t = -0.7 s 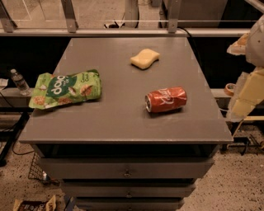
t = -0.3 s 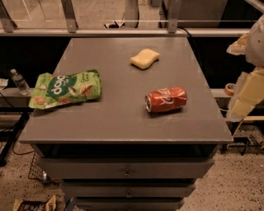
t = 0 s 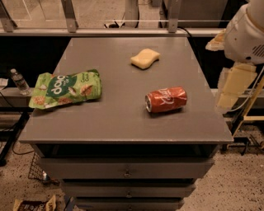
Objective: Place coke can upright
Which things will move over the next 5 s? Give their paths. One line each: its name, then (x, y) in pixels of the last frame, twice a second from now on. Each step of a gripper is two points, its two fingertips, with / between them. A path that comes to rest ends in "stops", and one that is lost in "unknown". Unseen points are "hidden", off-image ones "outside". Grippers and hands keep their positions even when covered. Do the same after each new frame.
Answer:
red coke can: (166, 100) (166, 100) (166, 100) (166, 100) (166, 100) (166, 100) (166, 100) (166, 99) (169, 93) (169, 86) (166, 81)
robot gripper: (221, 111)/(207, 48) (211, 105)/(191, 46) (198, 108)/(173, 54) (185, 114)/(156, 65) (172, 118)/(145, 76) (169, 119)/(148, 79) (168, 120)/(151, 82) (165, 113)/(156, 91) (167, 108)/(158, 86) (167, 100)/(156, 78) (162, 95)/(152, 73)

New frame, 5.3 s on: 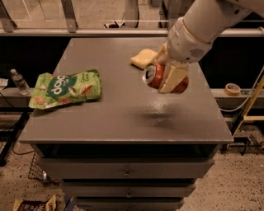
red coke can: (166, 78) (169, 68) (171, 69) (171, 70) (171, 72) (170, 74) (170, 77) (170, 78) (169, 78) stops
robot gripper: (160, 92)/(152, 69) (160, 80)/(158, 59) (160, 77)/(162, 59) (160, 76)/(165, 59) (160, 77)/(166, 61) (160, 79)/(166, 64) (160, 81)/(166, 68) (159, 80)/(166, 68) (159, 81)/(166, 68) (158, 80)/(166, 67) (162, 81)/(175, 61)

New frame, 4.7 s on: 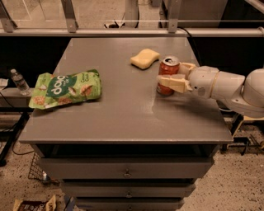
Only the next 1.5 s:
robot gripper: (158, 80)/(166, 66) (164, 81)/(180, 58) (170, 83)/(194, 49) (174, 84)/(203, 44)

